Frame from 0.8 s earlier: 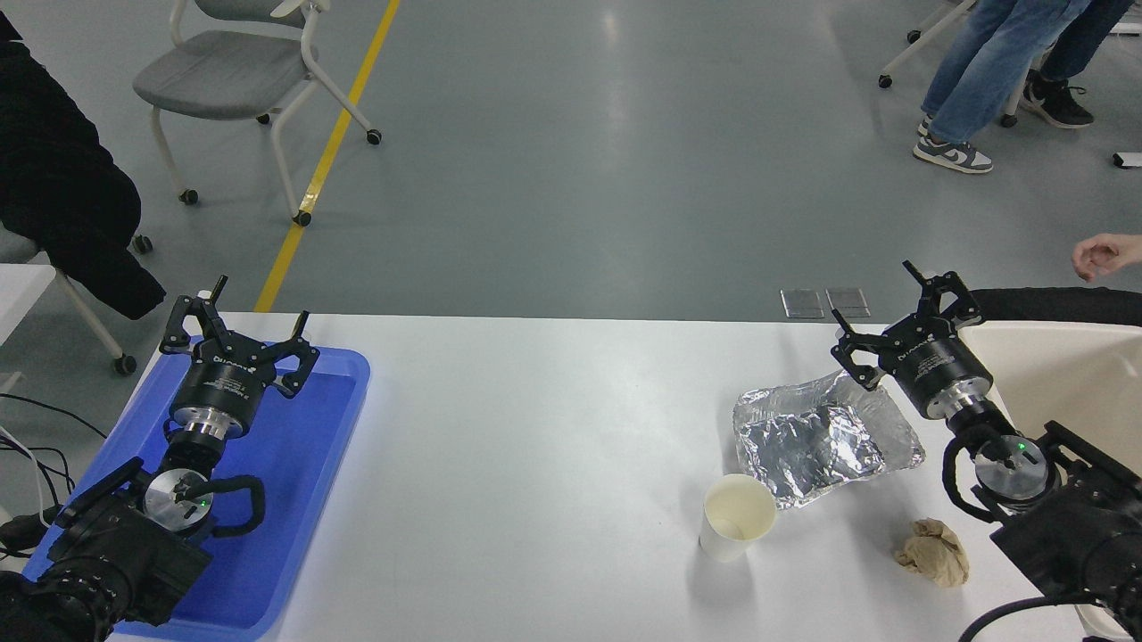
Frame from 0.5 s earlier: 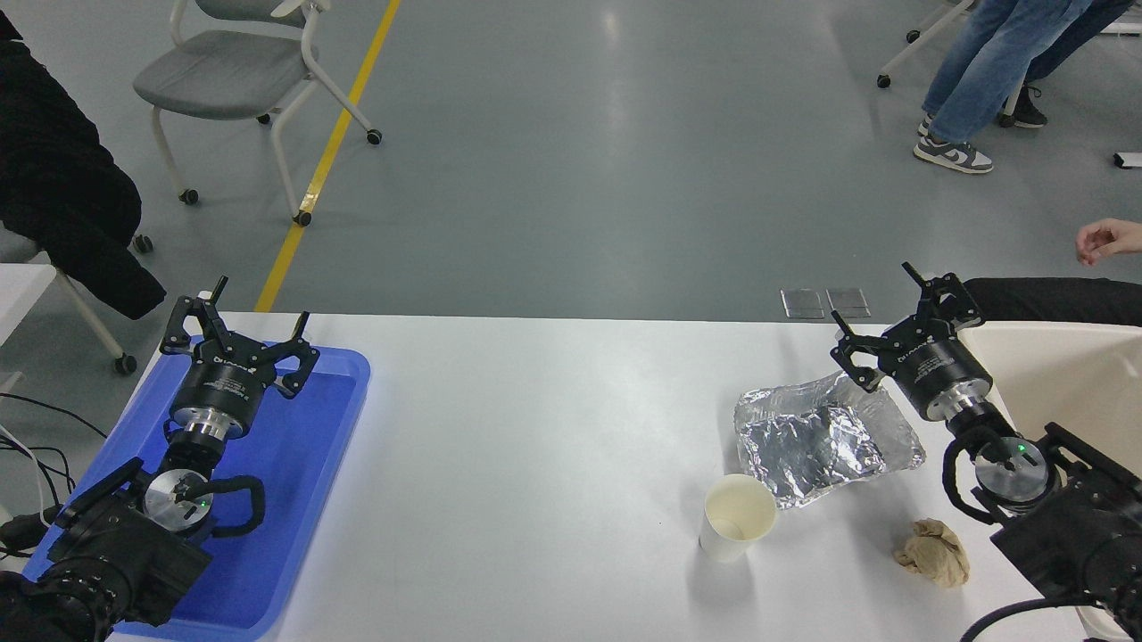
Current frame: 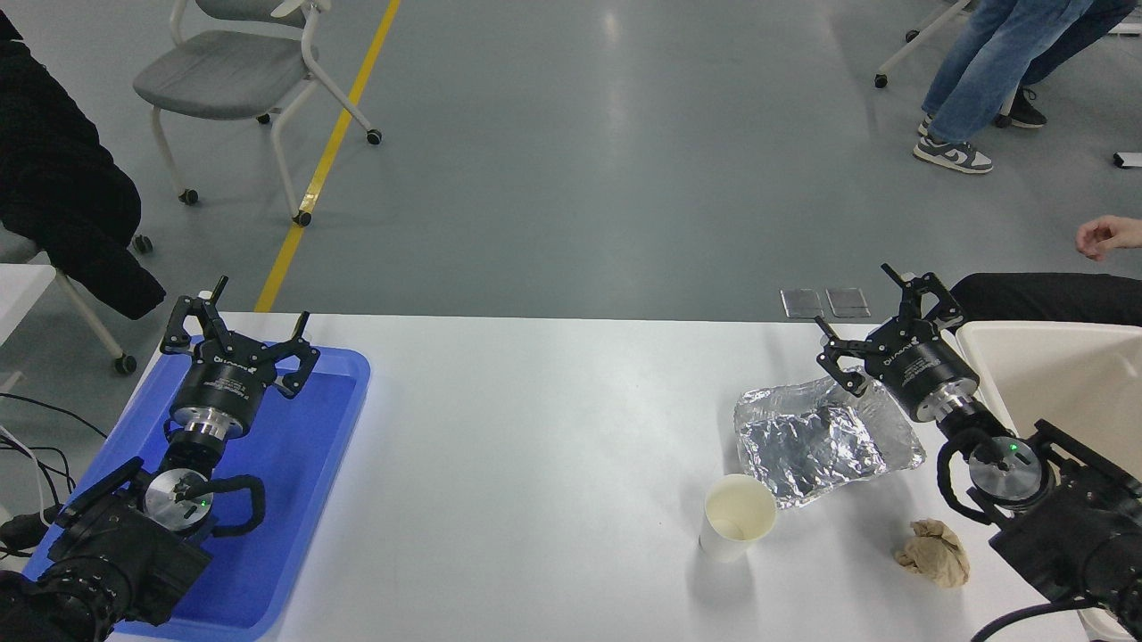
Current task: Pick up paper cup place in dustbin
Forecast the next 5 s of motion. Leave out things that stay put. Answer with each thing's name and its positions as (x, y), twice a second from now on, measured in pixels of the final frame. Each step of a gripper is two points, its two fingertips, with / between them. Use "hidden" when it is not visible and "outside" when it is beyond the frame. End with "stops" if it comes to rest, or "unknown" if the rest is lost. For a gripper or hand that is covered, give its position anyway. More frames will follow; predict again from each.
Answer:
white paper cup: (737, 517) (737, 517) (737, 517) (737, 517) (737, 517) (737, 517) (737, 517) (737, 517) (737, 517) (739, 517) (755, 503)
robot's right gripper: (877, 270)/(818, 318) (850, 207)/(822, 278) (792, 261)/(833, 314) (792, 307)/(869, 317) (840, 385)/(938, 384) (847, 397)/(953, 399) (814, 424)/(908, 427) (757, 471)/(837, 473) (730, 509)/(802, 511) (768, 525)/(770, 525) (780, 515)/(780, 515)

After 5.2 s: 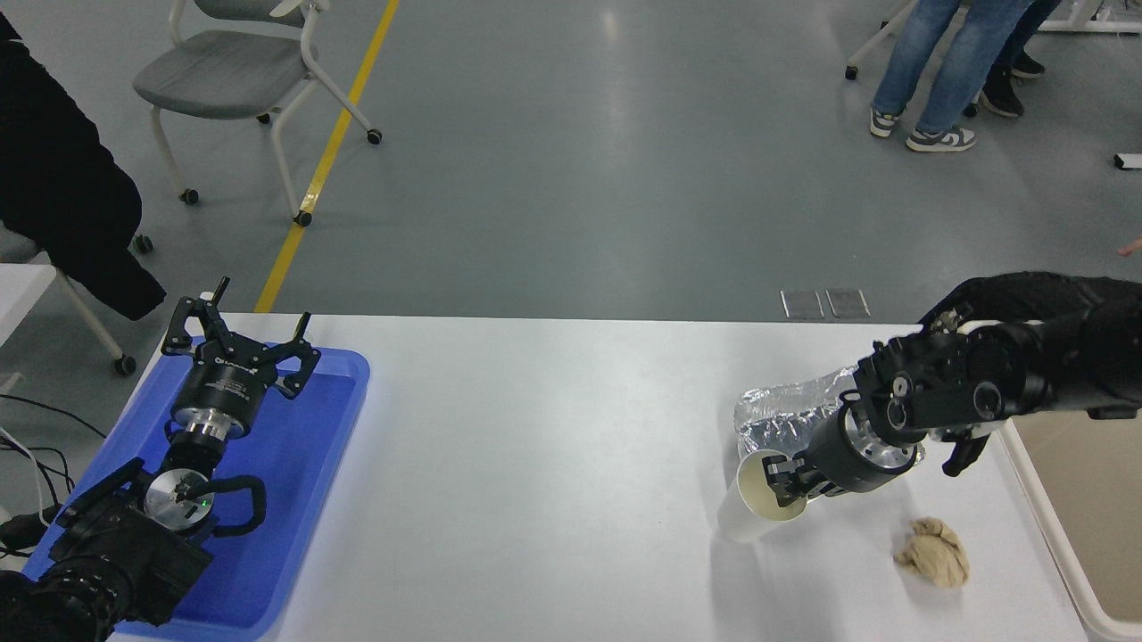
white paper cup: (762, 494) (801, 399) (865, 356) (1042, 309) hidden hidden (1105, 464) hidden hidden hidden hidden
robot's right gripper: (786, 504)/(786, 504) (828, 415)/(828, 415) (856, 360)/(856, 360) (1074, 315)/(1074, 315) outside outside (1138, 438)/outside (1093, 433)/outside (1048, 356)/(1140, 371) (950, 351)/(1043, 348) (854, 376)/(951, 374)

